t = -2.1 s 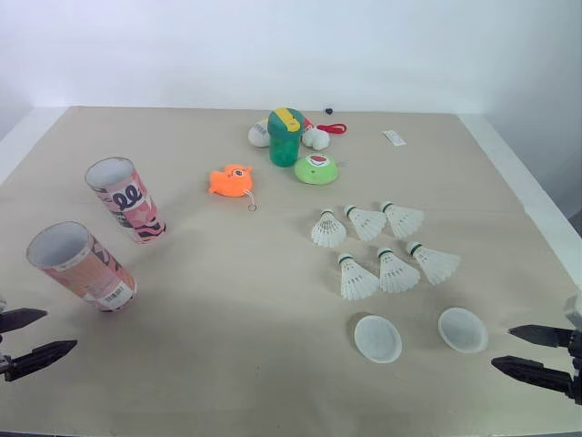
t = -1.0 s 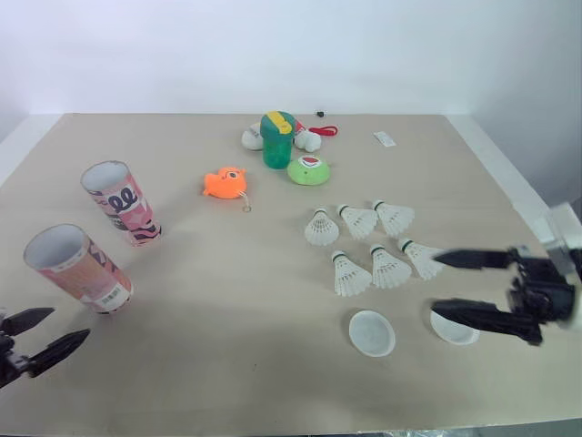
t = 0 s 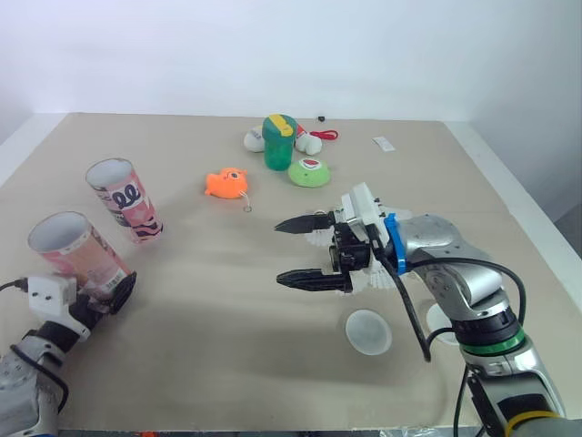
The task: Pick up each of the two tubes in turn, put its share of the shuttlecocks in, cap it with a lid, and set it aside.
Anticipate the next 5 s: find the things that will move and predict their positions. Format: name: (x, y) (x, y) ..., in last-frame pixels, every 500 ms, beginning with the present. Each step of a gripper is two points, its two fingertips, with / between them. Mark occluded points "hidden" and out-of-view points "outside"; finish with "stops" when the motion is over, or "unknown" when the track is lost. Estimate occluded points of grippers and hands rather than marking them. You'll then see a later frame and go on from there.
orange and pink tube: (80, 257) (105, 260) (130, 263) (162, 271) (165, 274) (169, 278) (175, 277) (180, 274) (184, 268) stops
pink tube with dark lettering: (125, 200) (123, 201) (122, 201) (116, 203) (113, 204) stops
white shuttlecock: (350, 274) (350, 276) (349, 277) (343, 276) (342, 273) (341, 271) (316, 252) (284, 229) (224, 251) hidden hidden
white round lid: (368, 332) (369, 335) (370, 337) (366, 334) (363, 331) (360, 327) (357, 326) stops
left gripper: (95, 267)/(135, 272) (112, 273)/(152, 283) (129, 279)/(168, 293) (149, 294)/(168, 316) (148, 295)/(164, 317) (146, 296)/(161, 319) (150, 294)/(165, 317) (156, 291)/(171, 314) (161, 286)/(176, 309) stops
right gripper: (275, 228)/(276, 279) (289, 236)/(283, 285) (303, 244)/(291, 292) (331, 266)/(307, 300) (334, 269)/(309, 289) (338, 272)/(311, 277) (315, 258)/(297, 261) (286, 239)/(279, 244) (241, 254)/(232, 266) (288, 229)/(262, 261) (306, 223)/(277, 240)

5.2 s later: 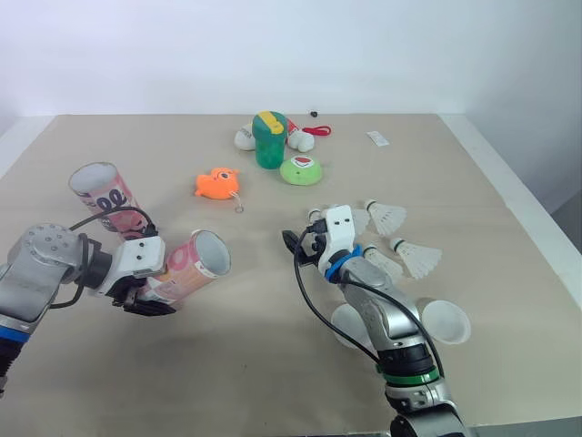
orange and pink tube: (185, 269) (185, 269) (186, 269) (190, 269) (194, 269) (198, 269) stops
white shuttlecock: (314, 229) (309, 220) (236, 232) hidden hidden hidden hidden hidden hidden hidden hidden
white shuttlecock: (381, 267) (381, 267) (381, 267) (382, 267) (382, 267) (383, 268) (384, 268) (384, 262) (327, 254) (255, 246) (222, 248)
left gripper: (162, 289)/(176, 311) (162, 289)/(176, 311) (164, 289)/(178, 311) (167, 289)/(182, 312) (170, 289)/(185, 313) (174, 290)/(188, 313) (175, 290)/(190, 313) (176, 290)/(190, 313) (177, 288)/(192, 312) (180, 287)/(195, 309) (182, 286)/(197, 309)
right gripper: (314, 221)/(283, 231) (306, 218)/(295, 223) (238, 239)/(234, 248) (284, 250)/(269, 264) (330, 260)/(304, 280) (371, 274)/(336, 296) (380, 268)/(343, 277) (376, 262)/(357, 263) (323, 255)/(309, 261) (259, 247)/(245, 261) (221, 248)/(213, 261)

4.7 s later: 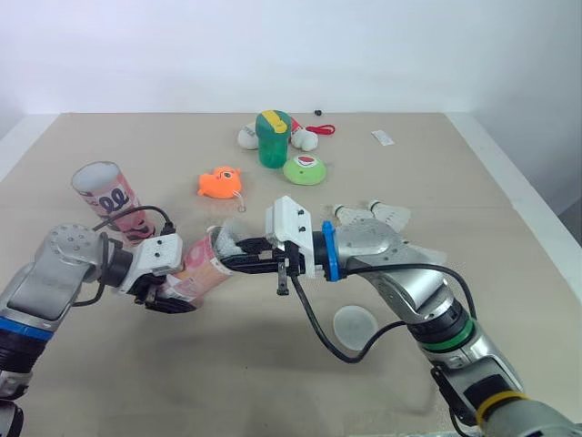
orange and pink tube: (201, 267) (202, 267) (207, 265) (241, 231) (270, 225) (271, 236) (267, 237) stops
white shuttlecock: (226, 243) (219, 251) (221, 252) (249, 214) (271, 206) (271, 218) (266, 218) hidden hidden hidden hidden
white round lid: (356, 328) (356, 328) (358, 329) (358, 330) (357, 327) (351, 310) (321, 245) (268, 207) (269, 211) stops
left gripper: (181, 286)/(196, 309) (182, 287)/(198, 309) (186, 286)/(201, 308) (229, 255)/(250, 274) (265, 246)/(292, 259) (268, 251)/(297, 264) (266, 252)/(294, 265) (269, 254)/(297, 267) stops
right gripper: (233, 244)/(219, 261) (213, 251)/(208, 260) (233, 233)/(232, 240) (311, 254)/(311, 278) (347, 282)/(346, 321) (339, 284)/(338, 302) (312, 223)/(311, 228) (258, 183)/(256, 190) (260, 189)/(259, 196) (259, 192)/(258, 199) (258, 195)/(257, 202)

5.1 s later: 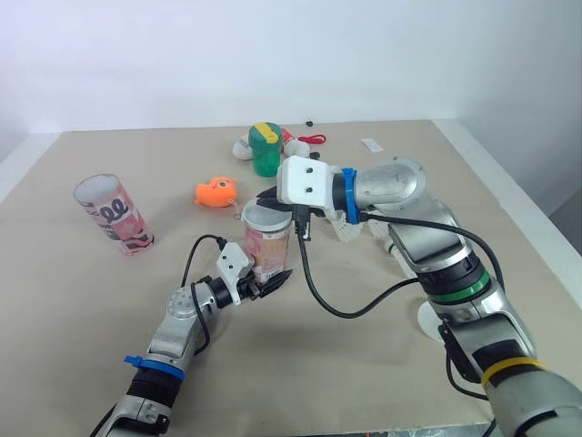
orange and pink tube: (266, 242) (264, 244) (266, 245) (271, 244) (274, 248) (269, 251) (265, 254) (268, 250) (273, 243) (305, 206) (500, 196)
pink tube with dark lettering: (114, 214) (114, 218) (115, 216) (118, 213) (119, 219) (112, 218) (105, 214) (102, 210) (101, 208) (107, 205) (106, 208)
white round lid: (266, 215) (263, 218) (265, 219) (271, 218) (274, 224) (269, 228) (264, 233) (267, 227) (273, 221) (313, 177) (537, 167)
left gripper: (265, 257)/(293, 269) (262, 259)/(290, 271) (265, 259)/(293, 271) (270, 258)/(298, 270) (269, 264)/(297, 277) (264, 268)/(294, 282) (248, 271)/(272, 296) (237, 268)/(248, 306) (254, 269)/(262, 310) (254, 189)/(269, 235) (330, 200)/(352, 241)
right gripper: (257, 196)/(256, 202) (254, 201)/(253, 208) (249, 191)/(246, 214) (255, 193)/(254, 199) (264, 227)/(263, 233) (273, 214)/(270, 238) (295, 221)/(286, 265) (293, 250)/(274, 287) (286, 248)/(260, 281) (309, 228)/(277, 246) (483, 211)/(452, 217)

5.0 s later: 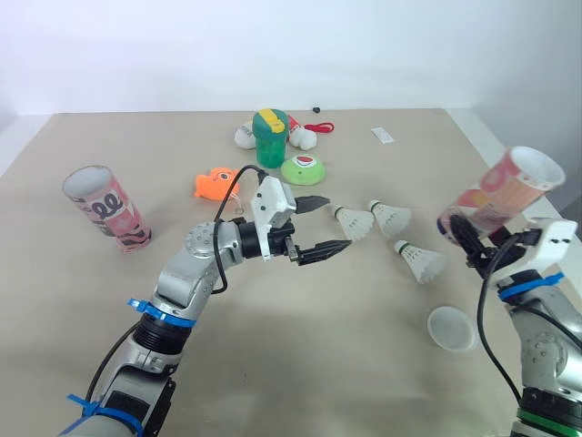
orange and pink tube: (500, 196) (527, 229) (527, 235) (520, 230) (527, 236) (525, 236) stops
pink tube with dark lettering: (106, 208) (107, 209) (106, 210) (103, 211) (110, 206) (111, 204) (116, 198) (116, 197) (152, 185) (186, 254) (190, 255)
white shuttlecock: (353, 222) (351, 221) (349, 221) (344, 219) (352, 221) (352, 221) (352, 221) (352, 221) (348, 218) (348, 218) (342, 217)
white round lid: (537, 167) (557, 202) (559, 210) (550, 205) (559, 213) (557, 212) stops
left gripper: (330, 200)/(352, 241) (341, 221)/(360, 263) (328, 225)/(348, 265) (256, 229)/(284, 254) (127, 248)/(177, 242) (113, 229)/(155, 225) (117, 215)/(159, 209) (118, 213)/(155, 208) (153, 210)/(186, 222) (162, 269)/(175, 291) (164, 269)/(177, 292)
right gripper: (483, 211)/(452, 217) (513, 238)/(483, 243) (505, 240)/(467, 246) (445, 220)/(407, 238) (266, 229)/(256, 270) (246, 217)/(235, 259) (253, 212)/(238, 252) (258, 214)/(242, 252) (351, 211)/(314, 232) (351, 223)/(313, 232) (342, 217)/(318, 221)

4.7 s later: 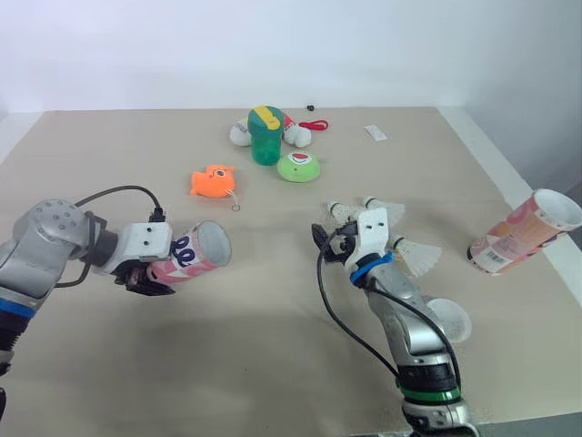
orange and pink tube: (524, 231) (524, 231) (526, 232) (527, 233) (528, 234) (530, 235) (532, 236) (536, 237) (540, 238) stops
pink tube with dark lettering: (188, 255) (191, 256) (195, 252) (197, 252) (205, 254) (210, 256) (211, 257) (211, 259) (214, 259) stops
white shuttlecock: (348, 218) (337, 216) (257, 223) (214, 242) hidden hidden hidden hidden hidden hidden hidden
white shuttlecock: (416, 255) (416, 255) (418, 255) (420, 255) (421, 256) (423, 257) (426, 244) (429, 224) (430, 222) (432, 222) (434, 227)
white round lid: (557, 208) (557, 208) (558, 209) (559, 210) (560, 210) (562, 211) (564, 212) (568, 213) (572, 215) stops
left gripper: (163, 269)/(176, 292) (165, 269)/(177, 292) (170, 267)/(184, 290) (172, 267)/(185, 290) (181, 269)/(194, 292) (186, 271)/(199, 294) (186, 273)/(199, 296) (187, 274)/(200, 297) (190, 274)/(203, 297) stops
right gripper: (351, 218)/(313, 224) (336, 216)/(321, 219) (258, 233)/(253, 239) (220, 231)/(212, 254) (352, 240)/(318, 254) (431, 251)/(382, 255) (435, 254)/(386, 254) (447, 243)/(397, 244) (455, 229)/(410, 234) (453, 219)/(414, 224) (443, 224)/(417, 228)

